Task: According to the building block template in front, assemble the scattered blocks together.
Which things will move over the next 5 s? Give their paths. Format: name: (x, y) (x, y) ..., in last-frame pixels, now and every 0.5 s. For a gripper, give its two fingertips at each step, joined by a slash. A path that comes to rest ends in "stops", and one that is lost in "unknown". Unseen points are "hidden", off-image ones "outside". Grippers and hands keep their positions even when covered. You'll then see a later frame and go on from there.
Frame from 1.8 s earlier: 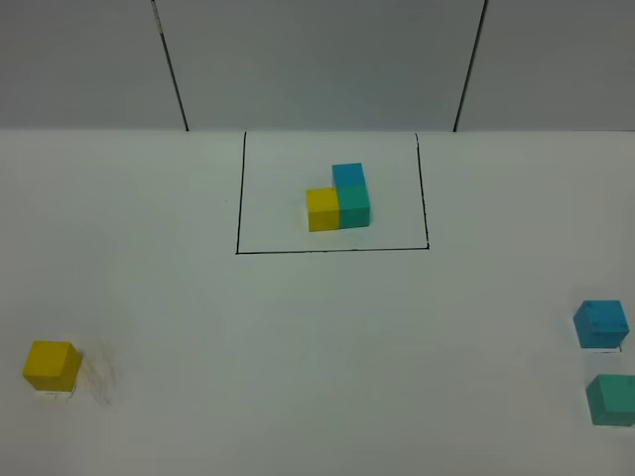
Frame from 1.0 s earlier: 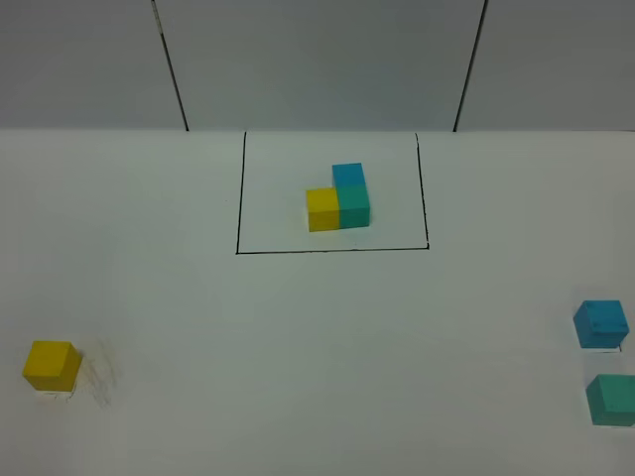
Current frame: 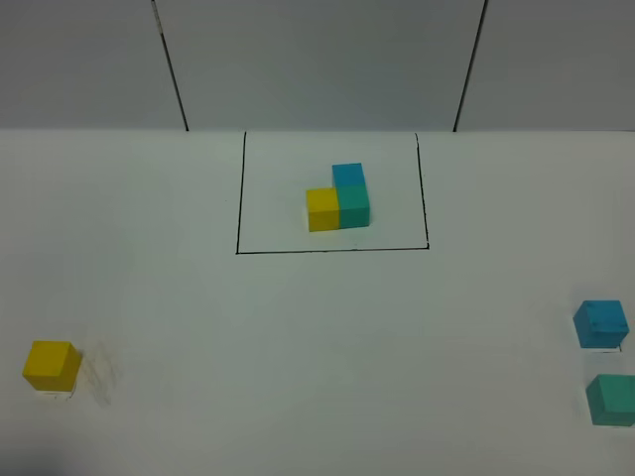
yellow cube: (53, 366) (53, 366) (53, 366) (53, 366) (53, 366) (53, 366) (65, 356) (161, 296) (276, 295) (315, 336) (320, 356)
left gripper: outside outside outside outside (72, 366)/(82, 332) (72, 371)/(83, 338) (69, 361)/(81, 337) (154, 308)/(170, 276) (282, 316)/(279, 280) (324, 356)/(323, 321) (328, 377)/(328, 340)

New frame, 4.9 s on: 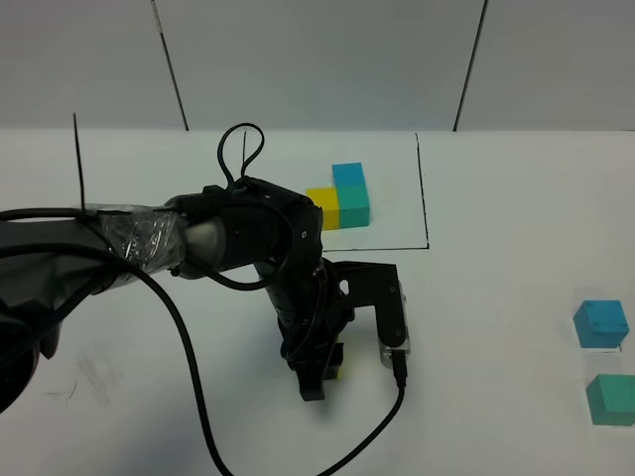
left gripper: (328, 376)/(328, 341) (324, 384)/(324, 335) (319, 392)/(320, 329) outside outside outside outside outside outside outside outside

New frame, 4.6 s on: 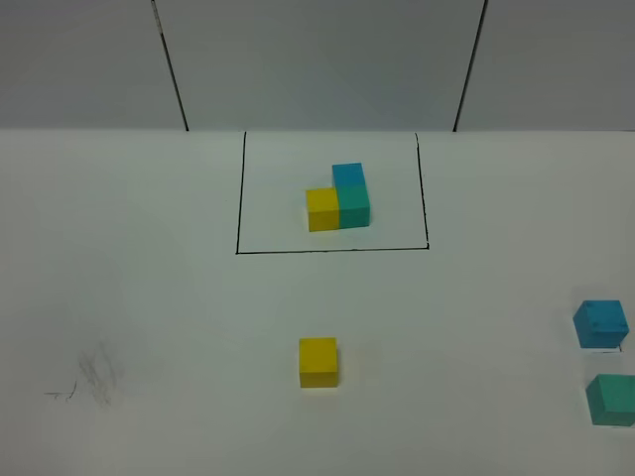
right gripper: outside outside outside outside outside outside outside outside (611, 391)/(603, 346) (592, 401)/(584, 357) (592, 407)/(583, 368)

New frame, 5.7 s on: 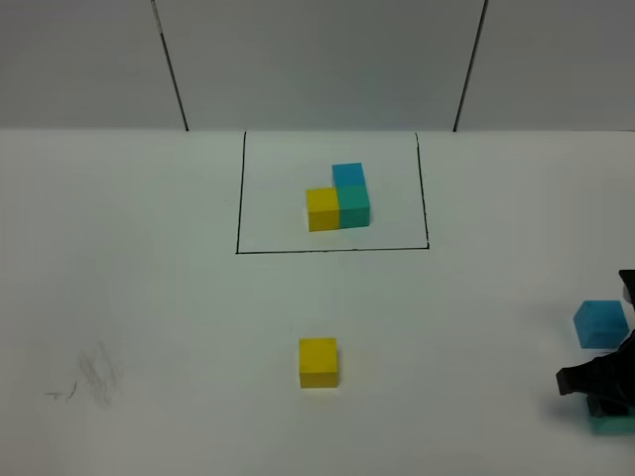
green cube: (612, 410) (558, 376) (480, 344) (438, 345) (395, 345) (370, 344) (362, 349) (360, 353) (359, 356) stops
right gripper: (607, 415)/(597, 385) (564, 391)/(551, 354) (475, 365)/(483, 328) (433, 364)/(439, 328) (392, 363)/(394, 328) (368, 363)/(369, 328) (361, 369)/(361, 333) (359, 373)/(359, 337) (358, 378)/(358, 341) (357, 382)/(357, 344) (363, 384)/(358, 346)

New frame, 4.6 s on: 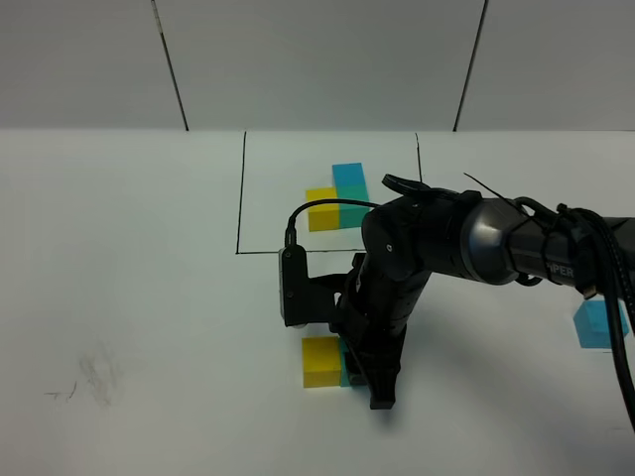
blue cube: (601, 324) (601, 324) (601, 324) (601, 324) (601, 324) (601, 324) (601, 324) (601, 324) (603, 316) (603, 272) (494, 231)
right gripper: (357, 383)/(357, 345) (364, 385)/(358, 346) (417, 356)/(405, 313) (533, 289)/(518, 239) (588, 287)/(579, 239) (580, 308)/(572, 263) (576, 326)/(568, 284) (580, 332)/(574, 293) (591, 324)/(586, 294) (594, 278)/(589, 249) (482, 238)/(488, 210)

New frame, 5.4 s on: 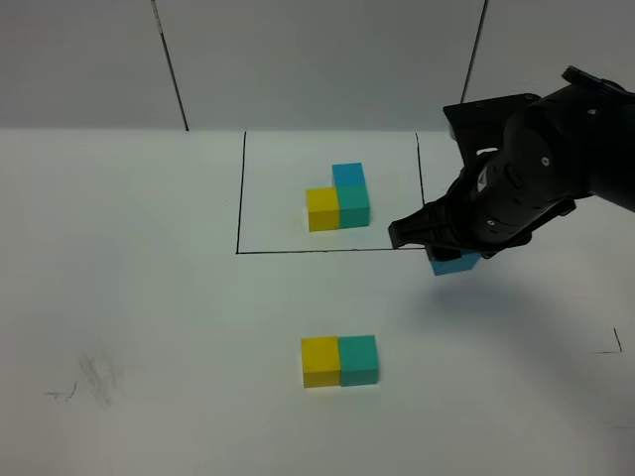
blue cube: (453, 251) (390, 265) (371, 258) (364, 271) (362, 294) (361, 308) (363, 318) (364, 323) (360, 326) stops
right gripper: (437, 258)/(466, 238) (371, 269)/(409, 257) (348, 257)/(394, 257) (342, 270)/(388, 273) (340, 294)/(386, 295) (338, 308)/(384, 309) (340, 318)/(386, 318) (342, 323)/(388, 323) (338, 327)/(384, 328) stops

